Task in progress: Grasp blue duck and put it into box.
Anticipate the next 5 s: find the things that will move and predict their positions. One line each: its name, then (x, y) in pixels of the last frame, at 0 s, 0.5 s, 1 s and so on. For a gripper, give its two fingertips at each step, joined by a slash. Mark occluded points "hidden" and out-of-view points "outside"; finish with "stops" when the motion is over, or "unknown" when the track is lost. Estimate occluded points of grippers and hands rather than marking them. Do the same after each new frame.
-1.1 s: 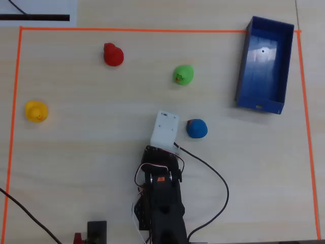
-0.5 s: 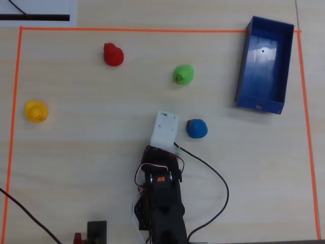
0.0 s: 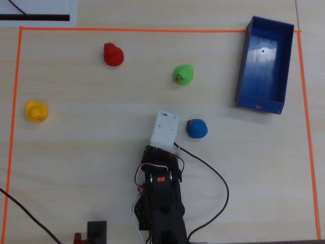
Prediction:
blue duck: (197, 129) (197, 129) (197, 129) (197, 129) (197, 129) (197, 129) (197, 129) (197, 129) (196, 127) (201, 125) (225, 104)
gripper: (157, 151)/(156, 150) (157, 151)/(156, 150) (157, 151)/(156, 150) (157, 151)/(156, 150) (163, 149)/(161, 149) (221, 117)/(204, 101) (215, 126)/(196, 109) (207, 132)/(189, 115) (204, 132)/(186, 115) (203, 130)/(197, 126) (232, 104)/(229, 100)

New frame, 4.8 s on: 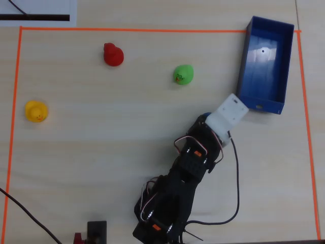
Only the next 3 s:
blue duck: (208, 123) (251, 77) (271, 70) (268, 65) (266, 56) stops
gripper: (211, 126)/(206, 121) (255, 81)/(251, 76) (275, 73)/(272, 69) (275, 74)/(262, 55) (225, 76)/(218, 67) (162, 124)/(162, 124) (158, 151)/(158, 151)

